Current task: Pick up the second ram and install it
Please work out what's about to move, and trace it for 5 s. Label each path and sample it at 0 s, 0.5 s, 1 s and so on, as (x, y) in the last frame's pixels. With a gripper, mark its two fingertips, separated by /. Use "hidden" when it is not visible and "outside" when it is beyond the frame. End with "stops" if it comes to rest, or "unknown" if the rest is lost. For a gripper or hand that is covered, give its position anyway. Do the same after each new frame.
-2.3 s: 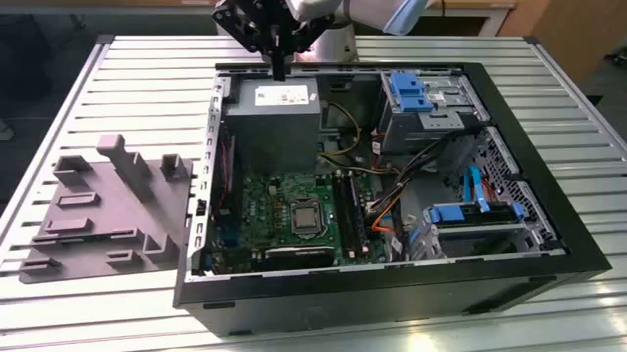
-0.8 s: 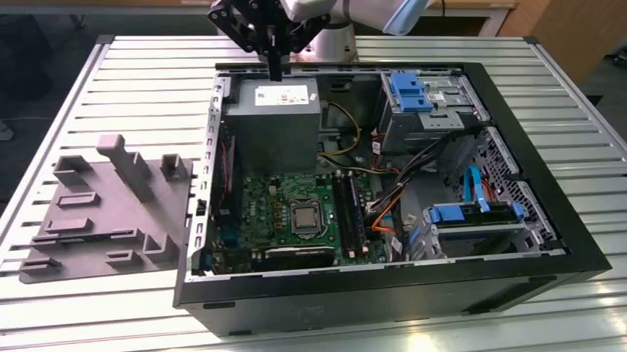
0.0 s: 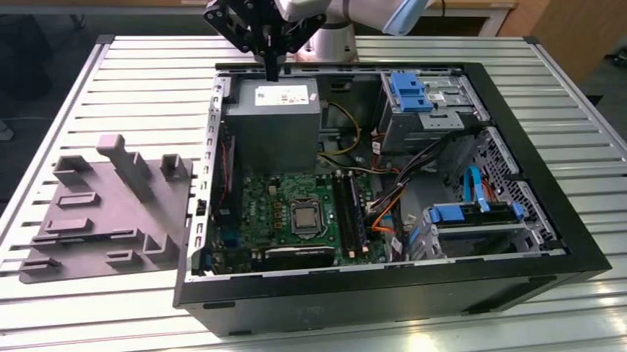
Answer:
gripper: (274, 81)/(273, 81) (269, 81)/(269, 81) (260, 81)/(260, 81) (256, 82)/(256, 82) (254, 82)/(254, 82) (251, 82)/(250, 82) (247, 82)/(247, 82) stops

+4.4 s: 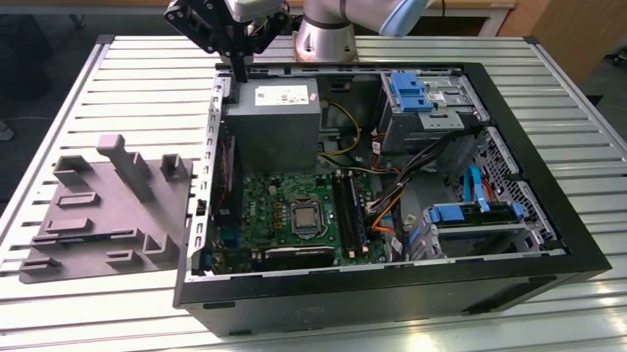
gripper: (243, 82)/(243, 82) (243, 82)/(242, 82) (239, 82)/(239, 82) (238, 82)/(238, 82) (236, 82)/(236, 82) (233, 82)/(233, 82) (227, 82)/(227, 82) (218, 83)/(217, 83) (208, 83)/(208, 83) (198, 83)/(198, 83) (186, 83)/(186, 83)

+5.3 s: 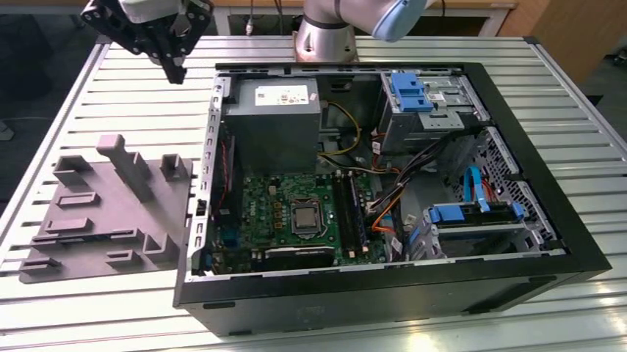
gripper: (178, 84)/(178, 84) (169, 84)/(168, 84) (160, 84)/(160, 84) (155, 84)/(154, 84) (149, 84)/(148, 84) (147, 85)/(146, 85) (146, 85)/(146, 85) (142, 85)/(141, 85) (137, 86)/(136, 86) (130, 86)/(129, 86) (124, 86)/(124, 86)

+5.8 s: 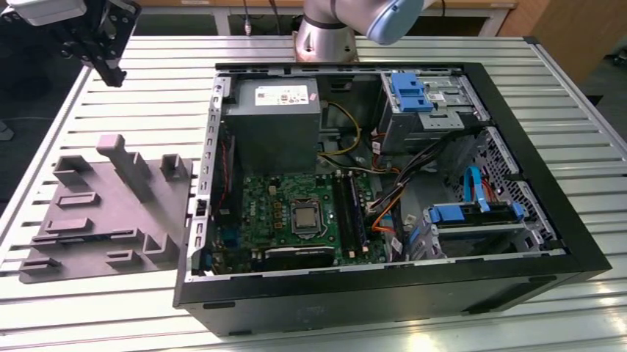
gripper: (117, 87)/(117, 87) (112, 87)/(111, 87) (107, 88)/(107, 88) (104, 88)/(104, 88) (102, 89)/(101, 89) (100, 89)/(100, 89) (99, 89)/(99, 89) (99, 90)/(98, 90) (98, 90)/(98, 90) stops

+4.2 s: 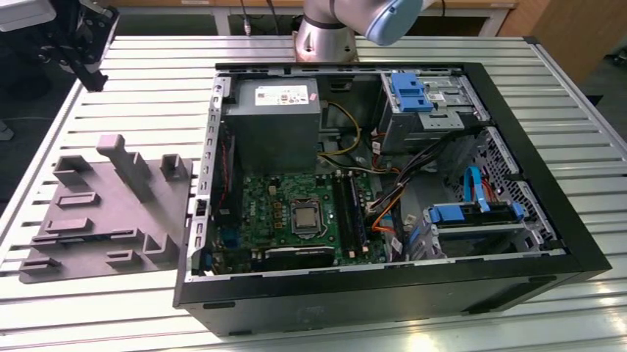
gripper: (98, 91)/(98, 91) (97, 93)/(97, 93) (97, 96)/(96, 96) (96, 98)/(95, 98) (95, 100)/(94, 100) (93, 101)/(93, 101) (92, 103)/(92, 103) (91, 105)/(91, 105) (90, 107)/(89, 107) stops

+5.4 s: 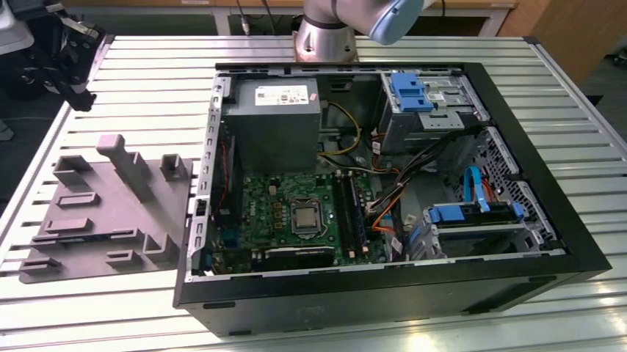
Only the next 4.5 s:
gripper: (86, 111)/(86, 111) (86, 112)/(85, 112) (85, 113)/(85, 113) (84, 114)/(84, 114) (84, 115)/(83, 115) (83, 116)/(82, 116) (82, 118)/(81, 118) (81, 120)/(80, 120) (79, 123)/(78, 123) (76, 124)/(76, 124)

